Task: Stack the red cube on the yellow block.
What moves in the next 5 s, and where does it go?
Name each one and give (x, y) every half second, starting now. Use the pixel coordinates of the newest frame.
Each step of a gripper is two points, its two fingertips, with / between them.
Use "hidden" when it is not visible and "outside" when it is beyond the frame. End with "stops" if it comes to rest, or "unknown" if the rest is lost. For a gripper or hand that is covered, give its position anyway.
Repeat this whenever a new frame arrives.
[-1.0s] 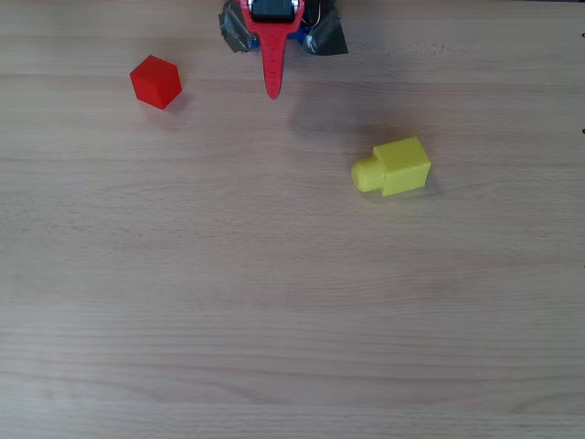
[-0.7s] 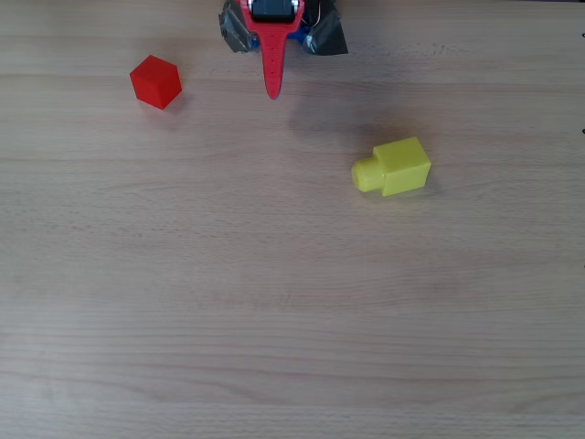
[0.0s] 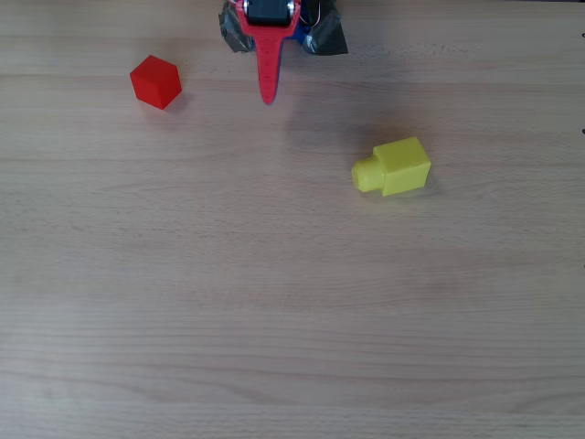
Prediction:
red cube: (156, 82) (156, 82) (156, 82) (156, 82) (156, 82) (156, 82) (156, 82) (160, 80) (167, 87) (276, 101) (328, 111)
red and blue gripper: (268, 102)/(270, 101) (212, 32)/(218, 35) (158, 57)/(165, 55) (144, 74)/(165, 47) (124, 73)/(159, 37) (141, 76)/(170, 39) (144, 90)/(172, 52) (147, 91)/(170, 64) (154, 101)/(177, 71) (272, 112)/(277, 86) (331, 124)/(325, 95)

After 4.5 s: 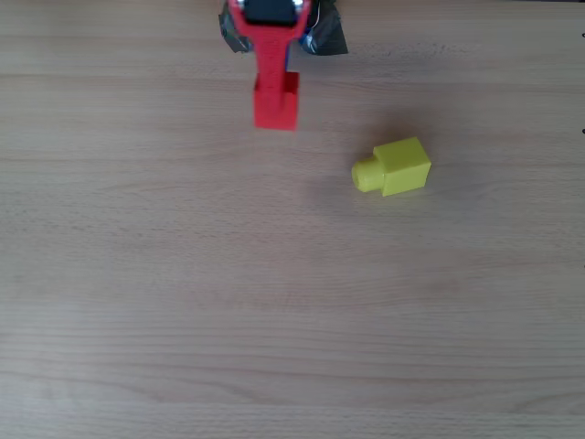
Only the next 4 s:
red cube: (276, 101) (328, 111) (380, 121) (401, 129) (401, 136) (400, 141) stops
red and blue gripper: (272, 112)/(277, 86) (331, 124)/(325, 95) (389, 136)/(372, 105) (414, 147)/(391, 113) (417, 158)/(391, 119) (418, 169)/(388, 126) (390, 132)/(368, 102) (318, 59)/(314, 55) (282, 63)/(280, 64)

